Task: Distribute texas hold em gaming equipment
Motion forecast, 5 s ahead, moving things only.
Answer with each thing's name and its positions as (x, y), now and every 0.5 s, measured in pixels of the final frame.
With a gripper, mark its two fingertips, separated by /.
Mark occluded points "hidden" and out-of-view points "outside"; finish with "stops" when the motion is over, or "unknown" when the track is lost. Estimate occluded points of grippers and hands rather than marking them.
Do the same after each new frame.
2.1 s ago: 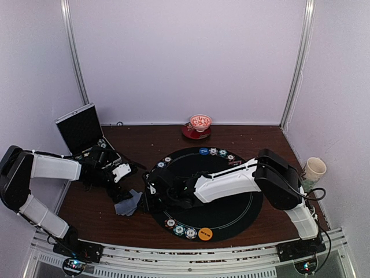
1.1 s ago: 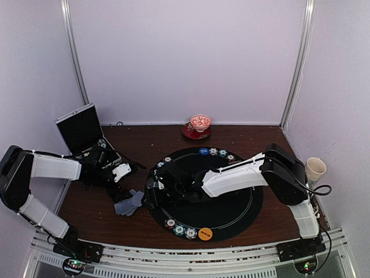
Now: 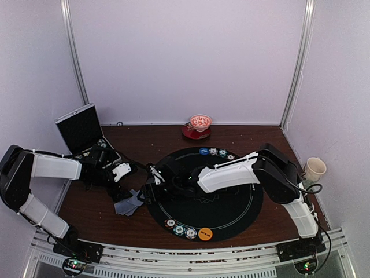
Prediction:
right gripper: (140, 201)/(139, 196) (138, 203)/(136, 198) (137, 204)/(135, 200) (136, 205)/(133, 200) (135, 206)/(132, 201) (133, 207)/(130, 203) (130, 208)/(126, 204) (132, 213)/(128, 208) (135, 232)/(126, 226) (132, 234)/(122, 228) (131, 233)/(122, 228)

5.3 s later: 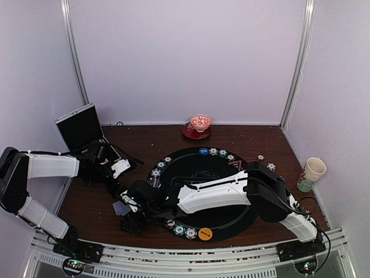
left gripper: (115, 199)/(128, 192) (114, 198)/(127, 191) (114, 196)/(126, 190) (113, 196)/(125, 190) (113, 197)/(125, 190) (113, 197)/(125, 191) (113, 197)/(125, 191) (112, 196)/(125, 190) (105, 193)/(118, 187) (91, 195)/(106, 189) (90, 211)/(107, 205)
right gripper: (131, 233)/(121, 228) (131, 232)/(121, 227) (130, 231)/(120, 226) (129, 230)/(120, 225) (129, 228)/(119, 223) (129, 226)/(119, 221) (128, 225)/(119, 220) (130, 225)/(121, 220) (136, 220)/(126, 214) (143, 202)/(135, 194) (156, 182)/(149, 175)

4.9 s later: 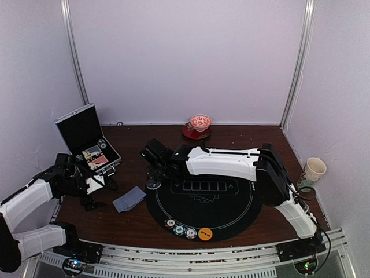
left gripper: (90, 210)/(106, 204) (92, 214)/(108, 210) (94, 215)/(110, 210) (95, 216)/(111, 211) (96, 216)/(112, 212) (97, 217)/(113, 213) (99, 217)/(114, 212) (100, 216)/(115, 212) (102, 216)/(117, 212) stops
right gripper: (156, 182)/(149, 175) (156, 182)/(148, 175) (153, 187)/(145, 179) (147, 194)/(139, 185) (146, 197)/(138, 187) (146, 200)/(136, 189) (145, 201)/(136, 190) stops

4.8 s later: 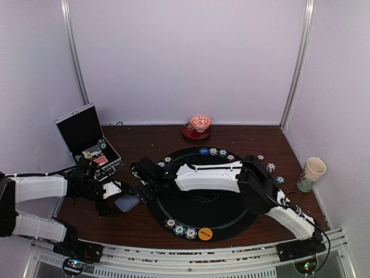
left gripper: (103, 215)/(119, 211) (105, 215)/(120, 210) (105, 214)/(120, 208) (101, 213)/(116, 208) (104, 204)/(119, 199) (108, 201)/(124, 197) (114, 202)/(128, 199) (119, 200)/(133, 198) (122, 196)/(135, 194) (123, 198)/(135, 198) (121, 199)/(134, 199)
right gripper: (146, 203)/(136, 192) (146, 203)/(136, 192) (146, 203)/(136, 192) (146, 202)/(136, 191) (155, 195)/(145, 183) (162, 192)/(153, 180) (167, 193)/(159, 181) stops

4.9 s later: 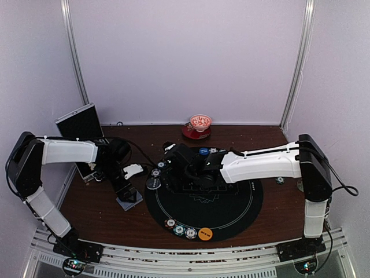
deck of blue-backed cards: (129, 199) (129, 199) (129, 199) (130, 198) (130, 195) (130, 191) (130, 187) stops
left gripper: (123, 201)/(135, 201) (111, 187)/(122, 185) (98, 174)/(109, 168) (93, 172)/(104, 165) (91, 171)/(102, 163) (93, 172)/(104, 165) (94, 174)/(106, 167) (103, 181)/(116, 177) (112, 187)/(125, 187) (115, 190)/(127, 191) (116, 191)/(128, 193)
right gripper: (171, 191)/(162, 180) (159, 210)/(150, 203) (148, 229)/(138, 226) (142, 216)/(131, 213) (139, 206)/(128, 204) (140, 200)/(129, 201) (142, 194)/(130, 197) (148, 193)/(139, 191) (158, 199)/(151, 193) (162, 204)/(155, 199) (162, 204)/(155, 199)

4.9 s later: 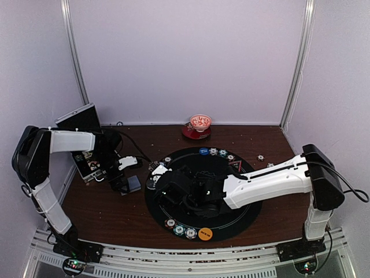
left gripper: (116, 191)/(128, 192) (116, 193)/(128, 193) (117, 193)/(129, 193) (118, 192)/(129, 192) (119, 191)/(129, 191) (119, 191)/(129, 191) (117, 191)/(129, 191) (116, 191)/(128, 191) (116, 195)/(128, 194) (116, 199)/(129, 198) (116, 202)/(129, 201)
right gripper: (162, 204)/(155, 199) (162, 204)/(155, 199) (162, 204)/(155, 199) (162, 205)/(155, 199) (159, 202)/(152, 194) (154, 196)/(147, 186) (148, 192)/(142, 185) (144, 189)/(138, 183) (142, 190)/(136, 183) (141, 192)/(134, 185) (139, 194)/(132, 188)

